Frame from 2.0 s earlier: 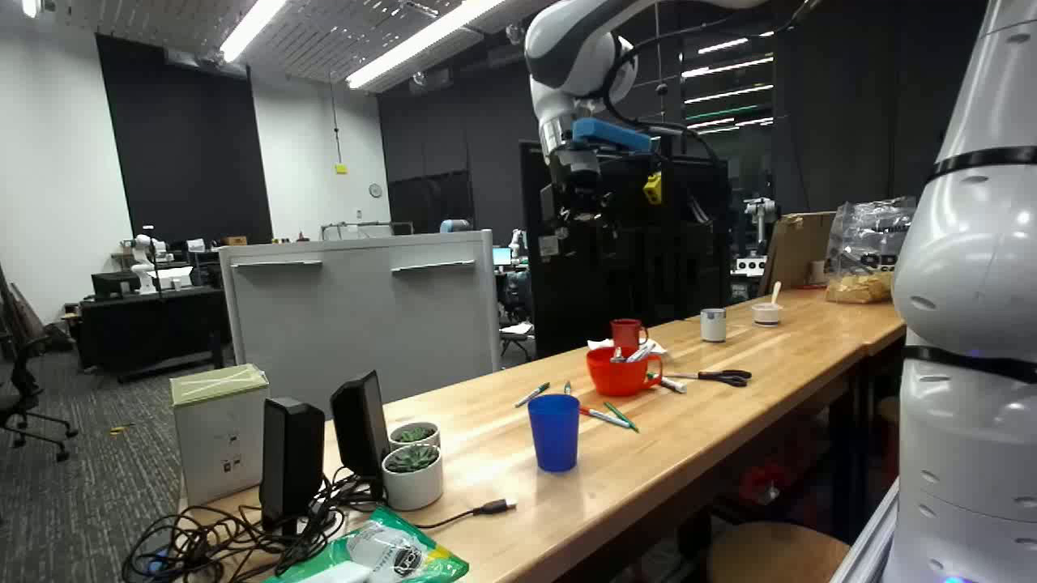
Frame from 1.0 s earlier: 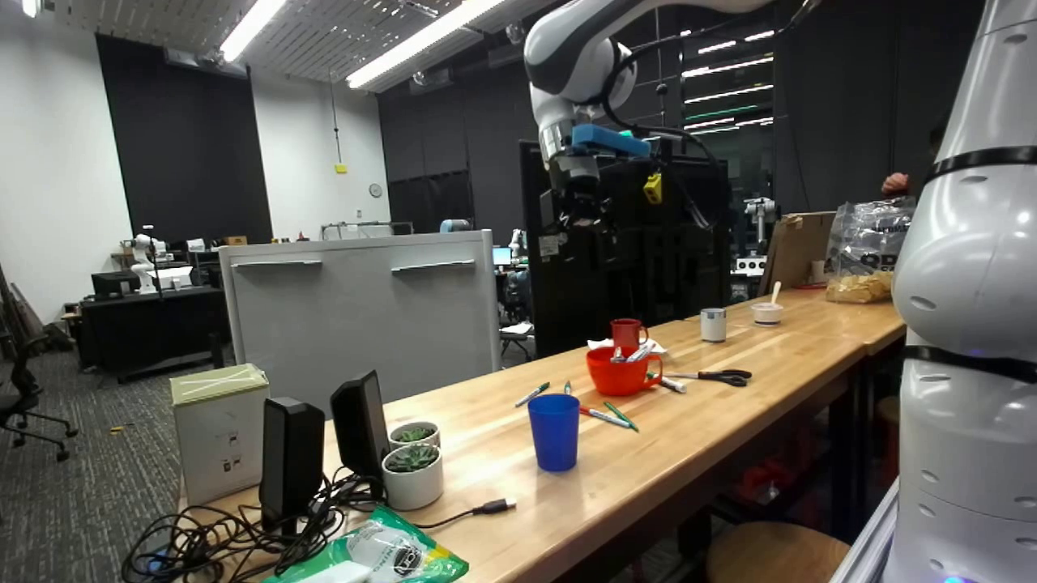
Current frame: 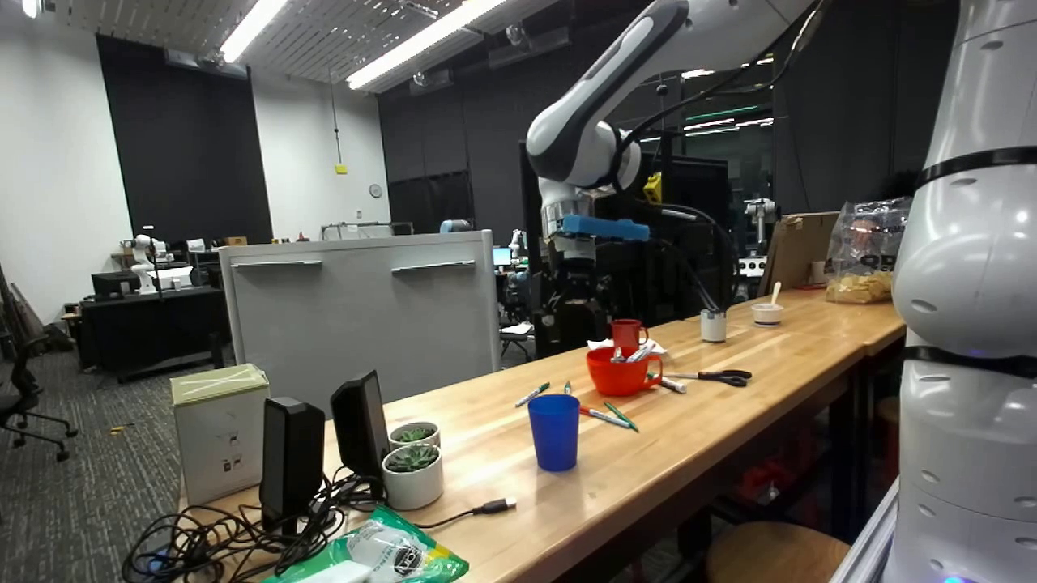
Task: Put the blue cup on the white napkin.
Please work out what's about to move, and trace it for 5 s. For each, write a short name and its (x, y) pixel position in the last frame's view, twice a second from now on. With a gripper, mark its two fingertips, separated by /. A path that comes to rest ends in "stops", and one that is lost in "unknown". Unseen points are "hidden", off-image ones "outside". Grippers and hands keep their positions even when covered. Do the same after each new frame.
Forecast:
blue plastic cup: (554, 432) (554, 432) (554, 432) (553, 429) (551, 419) (548, 410) (549, 381) (549, 340) (551, 347) (553, 344) (568, 324)
gripper: (601, 340)/(557, 342) (601, 364)/(556, 368) (602, 388)/(555, 394) (609, 408)/(563, 416) (602, 425)/(582, 429) (575, 407)/(572, 407) (569, 371)/(567, 372) (570, 330)/(567, 330) (571, 336)/(569, 336) (572, 334)/(570, 334) (587, 316)/(585, 316)

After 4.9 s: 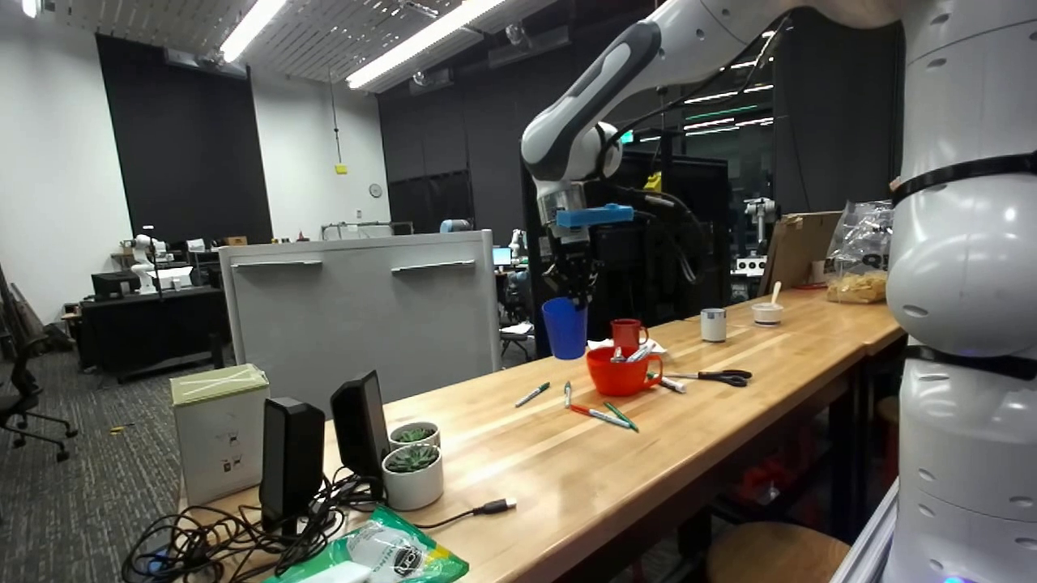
blue plastic cup: (565, 327) (587, 301) (588, 301) (591, 299) (591, 293) (587, 284) (583, 275) stops
gripper: (584, 319)/(582, 319) (604, 294)/(602, 294) (607, 294)/(605, 294) (608, 295)/(606, 295) (615, 275)/(613, 275) (600, 264)/(598, 265) stops

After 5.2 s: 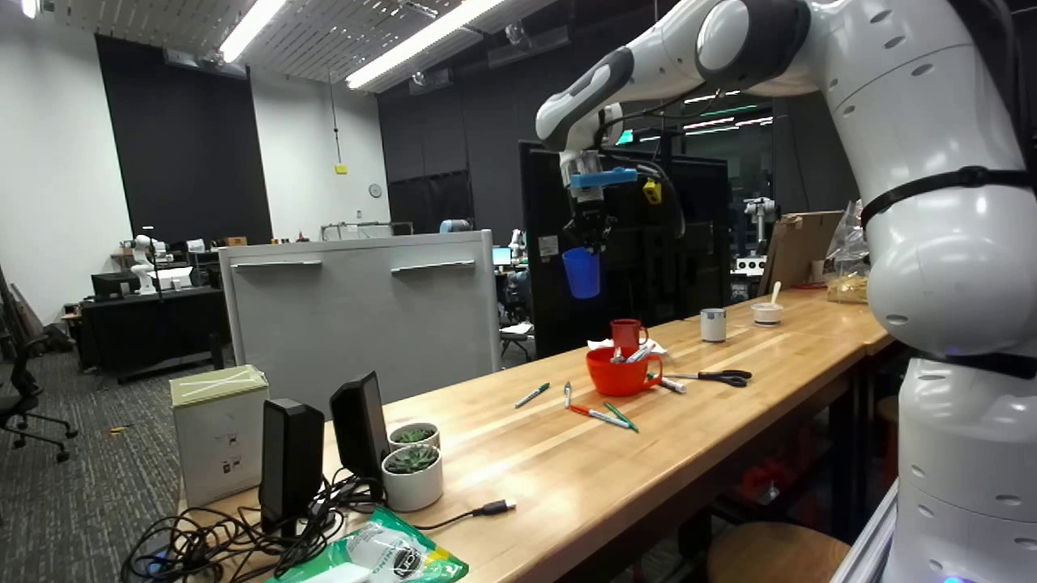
blue plastic cup: (582, 272) (586, 272) (599, 271) (612, 271) (617, 281) (623, 293) (625, 306) (625, 318) (628, 327) (630, 339) (631, 340)
gripper: (600, 264)/(598, 264) (604, 265)/(602, 265) (624, 260)/(622, 261) (629, 263)/(627, 263) (637, 273)/(635, 273) (638, 284)/(637, 284) (641, 300)/(639, 300) (639, 310)/(637, 310) (641, 320)/(639, 320) (647, 333)/(645, 333) (646, 338)/(644, 338)

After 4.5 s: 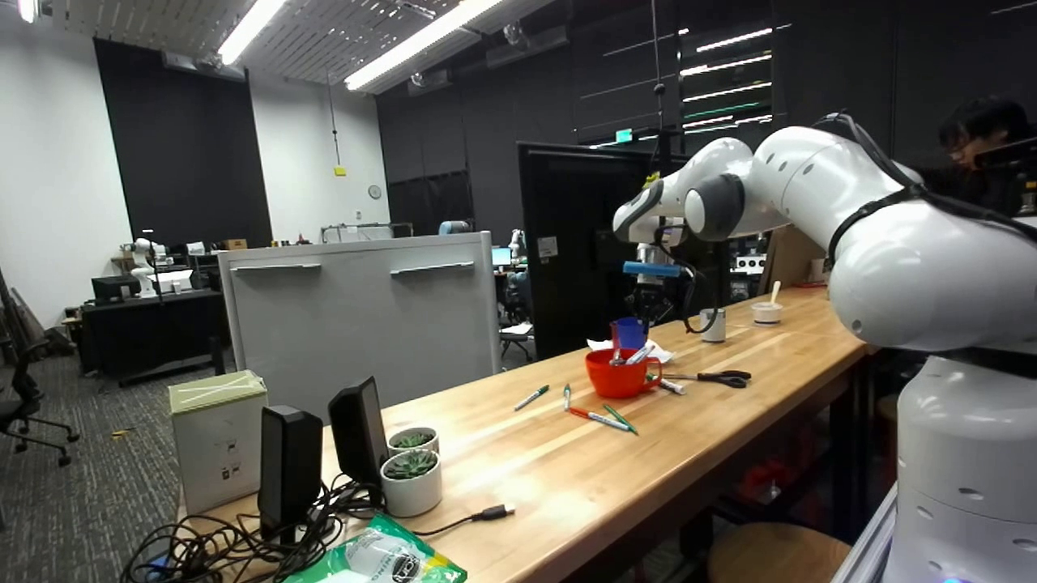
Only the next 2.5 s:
gripper: (646, 332)/(644, 332) (646, 338)/(644, 338) (648, 340)/(641, 339) (658, 333)/(634, 329) (671, 285)/(637, 285) (652, 246)/(619, 252)

